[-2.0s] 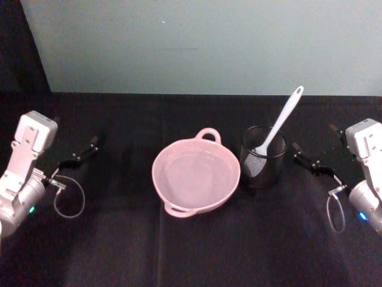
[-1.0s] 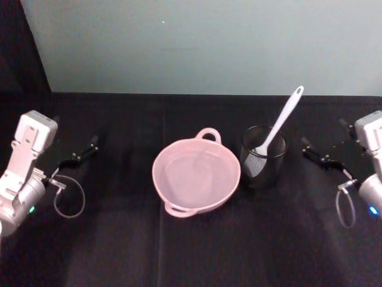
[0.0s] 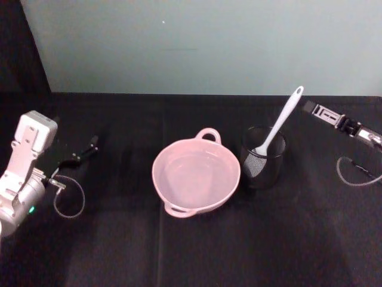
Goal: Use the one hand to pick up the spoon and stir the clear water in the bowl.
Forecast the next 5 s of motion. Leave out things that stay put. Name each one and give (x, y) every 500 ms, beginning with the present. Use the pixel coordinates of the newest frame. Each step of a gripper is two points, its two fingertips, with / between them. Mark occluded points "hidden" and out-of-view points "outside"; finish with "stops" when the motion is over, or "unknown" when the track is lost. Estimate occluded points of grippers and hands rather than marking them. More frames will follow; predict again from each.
white silicone spatula: (273, 134) (273, 134) (273, 134) (273, 134) (273, 134) (272, 133) (286, 114) (272, 89) (229, 92) (202, 127) (193, 148)
robot's right gripper: (305, 107)/(324, 116) (285, 102)/(304, 110) (276, 104)/(295, 109) (278, 104)/(293, 108) (283, 105)/(290, 107) (286, 106)/(289, 107) (293, 88)/(296, 86) (279, 57)/(283, 54) (222, 66)/(225, 62) (206, 102)/(209, 99) (190, 133)/(192, 129)

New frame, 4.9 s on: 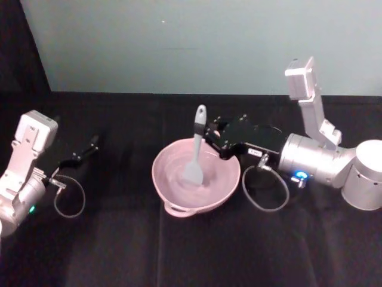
white silicone spatula: (196, 149) (181, 145) (202, 138) (214, 139) (210, 153) (192, 158) (191, 134) (212, 129) (208, 129) (196, 130) (206, 124)
robot's right gripper: (196, 129)/(199, 125) (175, 124)/(178, 121) (198, 104)/(201, 101) (218, 120)/(221, 117) (223, 130)/(226, 127) (191, 140)/(194, 136) (186, 110)/(190, 107) (213, 104)/(216, 101) (199, 128)/(203, 125) (177, 117)/(181, 113) (203, 101)/(207, 98)

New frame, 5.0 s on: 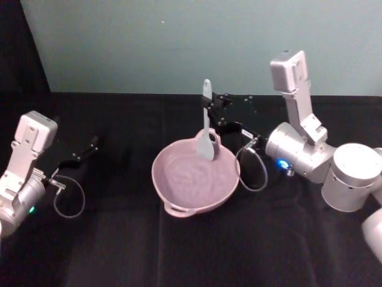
white silicone spatula: (206, 124) (202, 145) (182, 135) (210, 125) (200, 147) (186, 137) (207, 134) (205, 136) (181, 138) (196, 137) (211, 136)
robot's right gripper: (203, 101)/(207, 98) (199, 124)/(203, 121) (180, 113)/(184, 110) (210, 96)/(214, 93) (204, 128)/(207, 125) (176, 119)/(180, 115) (208, 103)/(212, 100) (203, 131)/(207, 128) (172, 124)/(176, 121) (199, 97)/(203, 94) (208, 120)/(212, 117)

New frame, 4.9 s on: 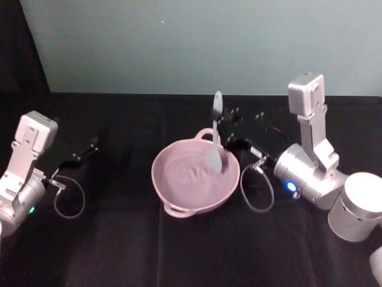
white silicone spatula: (215, 136) (191, 137) (196, 128) (207, 137) (186, 150) (192, 130) (213, 134) (193, 142) (181, 144) (201, 127) (211, 122)
robot's right gripper: (213, 113)/(217, 111) (181, 123)/(185, 120) (194, 101)/(198, 98) (215, 111)/(219, 108) (184, 128)/(188, 125) (189, 106)/(193, 104) (212, 112)/(216, 109) (195, 133)/(199, 130) (174, 123)/(178, 120) (198, 104)/(202, 101) (210, 102)/(215, 99)

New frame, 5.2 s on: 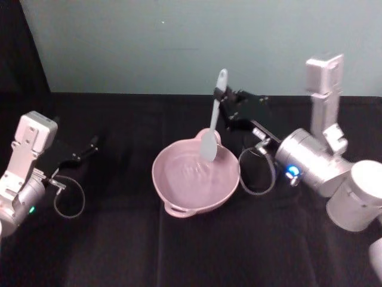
white silicone spatula: (214, 119) (259, 86) (288, 97) (279, 115) (274, 127) (272, 134) stops
robot's right gripper: (217, 92)/(221, 90) (272, 54)/(276, 53) (305, 65)/(308, 65) (294, 85)/(297, 85) (287, 98)/(290, 98) (284, 106)/(287, 106) (283, 106)/(287, 106) (277, 104)/(290, 106) (272, 107)/(296, 108) (292, 112)/(325, 102) (329, 122)/(368, 112)

